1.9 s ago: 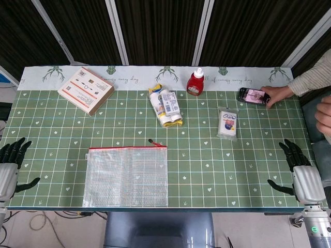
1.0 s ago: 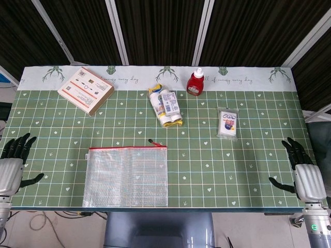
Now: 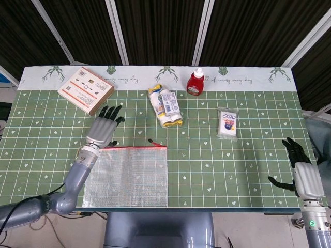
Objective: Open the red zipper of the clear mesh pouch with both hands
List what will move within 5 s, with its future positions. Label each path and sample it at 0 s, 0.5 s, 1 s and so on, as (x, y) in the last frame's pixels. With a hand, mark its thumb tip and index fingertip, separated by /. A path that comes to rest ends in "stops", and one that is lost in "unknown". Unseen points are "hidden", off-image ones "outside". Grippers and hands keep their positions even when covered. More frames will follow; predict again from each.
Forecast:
clear mesh pouch with red zipper: (127, 177) (127, 177) (127, 177) (127, 177) (127, 177) (127, 177) (126, 176) (139, 167) (155, 161) (161, 159) (163, 159)
left robot hand: (116, 142)/(124, 120) (139, 142)/(144, 124) (154, 143)/(157, 129) (155, 143)/(159, 133) (155, 143)/(158, 135) (156, 141)/(158, 135) (161, 135)/(164, 129) (175, 127)/(181, 118) (191, 129)/(199, 118) (198, 128)/(206, 117) (200, 128)/(208, 117)
right robot hand: (268, 177)/(282, 141) (269, 177)/(284, 141) (270, 177)/(285, 141) (270, 177)/(286, 141) (270, 177)/(286, 141) (269, 178)/(285, 141) (268, 178)/(284, 141) (263, 175)/(278, 138) (238, 158)/(249, 130) (203, 154)/(208, 133) (192, 152)/(198, 136)

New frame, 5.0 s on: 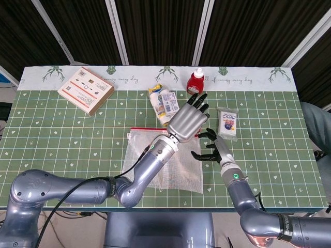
clear mesh pouch with red zipper: (163, 159) (162, 160) (162, 160) (162, 160) (163, 160) (170, 156) (183, 154) (183, 148) (181, 137) (180, 133) (183, 132)
left robot hand: (200, 128)/(208, 117) (201, 129)/(209, 119) (201, 130)/(209, 119) (200, 130)/(207, 120) (194, 130)/(202, 120) (185, 128)/(191, 119) (180, 127)/(185, 119) (165, 124)/(170, 114) (144, 117)/(147, 109) (122, 118)/(124, 109) (115, 118)/(117, 110)
right robot hand: (192, 152)/(198, 136) (190, 147)/(196, 137) (191, 144)/(199, 135) (193, 142)/(200, 134) (193, 141)/(199, 132) (195, 134)/(198, 130) (201, 129)/(202, 125) (207, 122)/(210, 118) (218, 115)/(220, 111) (226, 114)/(228, 110) (228, 113)/(230, 109)

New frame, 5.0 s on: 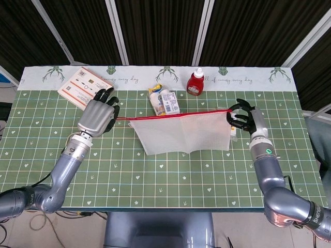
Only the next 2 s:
clear mesh pouch with red zipper: (183, 132) (182, 132) (177, 131) stops
left robot hand: (115, 118)/(117, 110) (110, 120)/(112, 112) (107, 130)/(113, 108) (91, 146)/(97, 113) (71, 161)/(72, 123)
right robot hand: (228, 113)/(230, 109) (228, 114)/(230, 110) (223, 124)/(236, 101) (231, 138)/(248, 101) (247, 150)/(259, 109)

